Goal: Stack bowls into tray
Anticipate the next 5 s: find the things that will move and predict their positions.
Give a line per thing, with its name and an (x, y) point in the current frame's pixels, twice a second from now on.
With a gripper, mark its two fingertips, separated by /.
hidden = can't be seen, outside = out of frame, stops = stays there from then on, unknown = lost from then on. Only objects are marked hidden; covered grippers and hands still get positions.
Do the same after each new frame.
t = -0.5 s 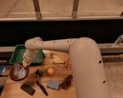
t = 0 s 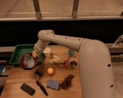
dark red bowl with plastic wrapper: (29, 61) (29, 57) (29, 53) (30, 52) (30, 53) (31, 53) (32, 53) (33, 52) (34, 50) (35, 49) (34, 49)
robot's right gripper: (34, 57)/(34, 57) (38, 50)/(39, 49) (35, 49)/(36, 49) (35, 49)/(36, 49) (35, 51)/(36, 50) (37, 51)/(37, 51) (38, 51)/(39, 51) (39, 50)/(39, 50) (40, 48)/(40, 48) (40, 48)/(41, 48) (37, 48)/(42, 48)

